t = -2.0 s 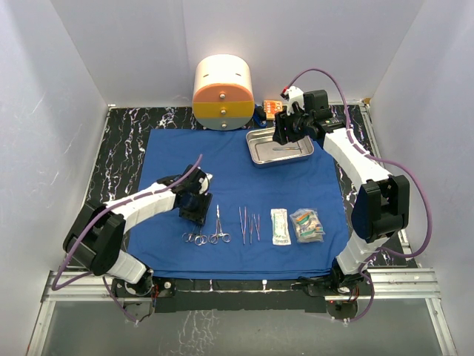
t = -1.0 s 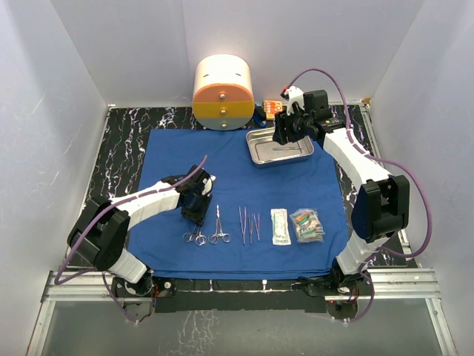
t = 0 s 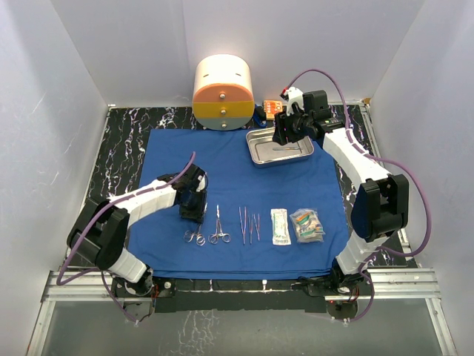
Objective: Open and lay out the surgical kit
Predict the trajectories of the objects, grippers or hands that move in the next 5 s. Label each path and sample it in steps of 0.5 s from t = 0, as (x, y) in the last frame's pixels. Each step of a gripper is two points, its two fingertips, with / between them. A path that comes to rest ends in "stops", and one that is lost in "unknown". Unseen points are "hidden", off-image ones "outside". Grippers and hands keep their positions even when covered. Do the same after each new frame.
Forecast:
robot's left gripper: (196, 220)/(202, 221) (198, 221)/(201, 221) (198, 220)/(201, 220) (197, 220)/(203, 219) (195, 216)/(205, 216) (194, 173)/(215, 177) (186, 147)/(210, 158) (183, 149)/(206, 159) (187, 149)/(209, 157) stops
robot's right gripper: (274, 139)/(284, 134) (274, 139)/(284, 134) (274, 139)/(284, 135) (273, 140)/(284, 136) (273, 141)/(284, 137) (271, 144)/(281, 140) (264, 156)/(274, 147) (271, 158)/(281, 145) (277, 149)/(286, 139) (278, 139)/(284, 135) (280, 144)/(290, 139)

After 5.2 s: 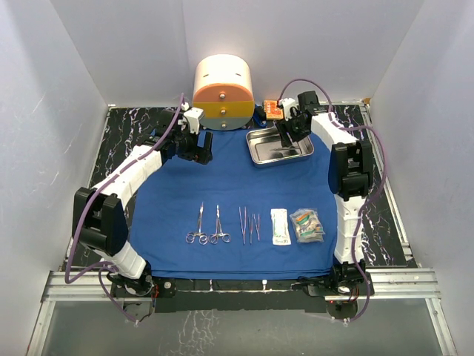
steel scalpel handle: (284, 148) (284, 148) (284, 149) (284, 148) (285, 148) (285, 147) (285, 146) (285, 144) (285, 143) (284, 139) (283, 128)
robot's left gripper: (189, 151)/(212, 157) (190, 151)/(213, 157) (191, 151)/(213, 156) (190, 151)/(213, 156) (190, 152)/(212, 157) (189, 152)/(212, 156) (190, 152)/(212, 156) (190, 152)/(212, 156) (188, 152)/(211, 156) (200, 138)/(220, 141) (235, 132)/(251, 133)
robot's right gripper: (282, 146)/(293, 139) (284, 151)/(293, 141) (284, 151)/(291, 144) (283, 144)/(287, 142) (282, 141)/(287, 139) (281, 138)/(289, 136) (282, 135)/(288, 134) (281, 134)/(285, 133) (281, 133)/(283, 133) (279, 127)/(280, 127) (278, 109)/(280, 109)

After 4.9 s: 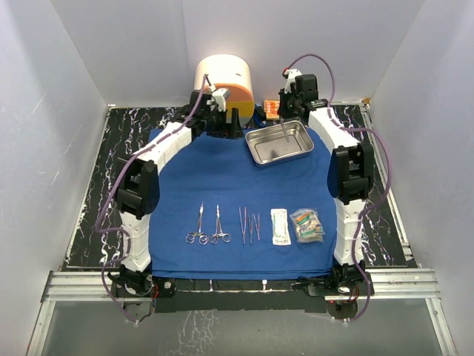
steel scalpel handle: (284, 130) (279, 120) (268, 130) (257, 141) (246, 152) (206, 184) (181, 216) (177, 223) (178, 224) stops
robot's left gripper: (227, 134)/(244, 135) (260, 124)/(271, 123) (267, 120)/(275, 118) (272, 120)/(273, 120) (255, 144)/(256, 144) (208, 183)/(209, 182) (186, 210)/(187, 210) (178, 206)/(180, 205) (177, 221)/(178, 220) stops
robot's right gripper: (278, 112)/(280, 112) (276, 99)/(277, 99) (269, 108)/(270, 108) (266, 107)/(268, 107) (260, 112)/(273, 111) (266, 142)/(277, 137) (271, 145)/(282, 139) (272, 149)/(283, 143) stops

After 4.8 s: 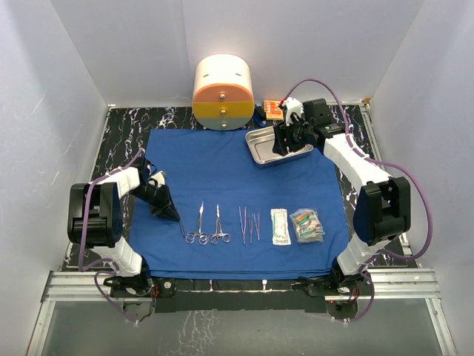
robot's left gripper: (178, 219)/(180, 218) (176, 218)/(179, 216) (175, 207)/(185, 206) (180, 201)/(189, 208) (179, 209)/(186, 219) (180, 216)/(186, 227) (177, 219)/(181, 231) (182, 213)/(186, 225) (184, 214)/(188, 227) (182, 218)/(185, 231) (179, 221)/(182, 234)

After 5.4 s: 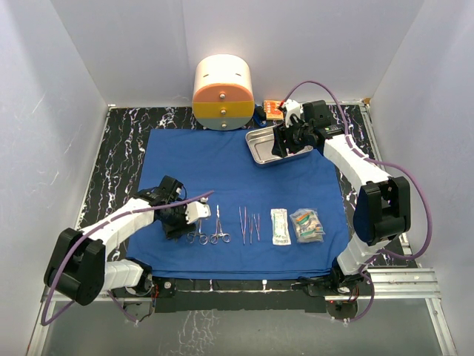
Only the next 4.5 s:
robot's left gripper: (177, 223)/(179, 236) (176, 223)/(178, 236) (177, 218)/(179, 233) (169, 200)/(175, 213) (164, 200)/(170, 212) (164, 204)/(170, 217) (166, 205)/(171, 218) (167, 206)/(172, 218) (165, 201)/(172, 214) (164, 171)/(177, 184)

